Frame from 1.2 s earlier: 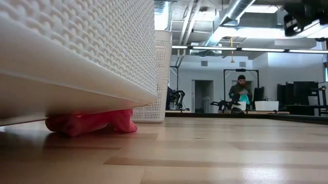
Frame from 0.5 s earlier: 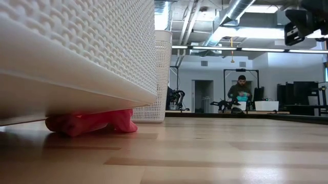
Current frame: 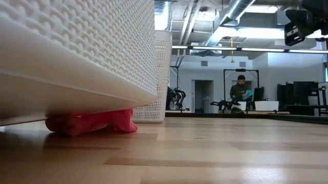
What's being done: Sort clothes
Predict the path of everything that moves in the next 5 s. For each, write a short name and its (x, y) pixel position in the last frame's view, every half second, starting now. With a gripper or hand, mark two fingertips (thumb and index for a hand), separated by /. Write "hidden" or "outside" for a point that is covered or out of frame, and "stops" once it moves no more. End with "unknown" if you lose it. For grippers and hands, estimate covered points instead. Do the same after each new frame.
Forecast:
teal cloth: (248, 95) (249, 106) (251, 109) stops
white cloth: hidden hidden hidden (239, 96) (243, 93) (247, 96) (246, 96) (245, 97) (245, 99) (246, 97) (249, 95)
hand on the left: (245, 94)/(246, 96) outside outside (235, 94)/(236, 95) (239, 93)/(240, 94) (244, 89)/(246, 89) (244, 88)/(246, 88) (244, 91)/(245, 92) (243, 94)/(244, 95) (241, 96)/(243, 97) (239, 96)/(240, 97)
hand on the right: (249, 94)/(248, 96) (249, 103)/(248, 105) outside (244, 97)/(243, 98) (248, 93)/(247, 94) (248, 91)/(247, 92) (248, 97)/(246, 98) (247, 97)/(246, 98) (247, 96)/(246, 98) (249, 94)/(248, 96) (251, 92)/(250, 93)
robot's right gripper: (305, 2)/(289, 12) (304, 2)/(288, 14) (300, 3)/(285, 15) (300, 3)/(285, 14) (303, 13)/(287, 24) outside/(309, 15) outside/(307, 28) stops

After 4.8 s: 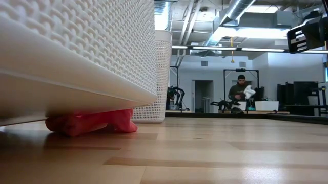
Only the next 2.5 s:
white cloth: (249, 92) (249, 98) (250, 105) (250, 109) stops
hand on the right: (252, 91)/(251, 93) (249, 93)/(248, 95) (247, 95)/(246, 97) (245, 97)/(244, 98) outside outside

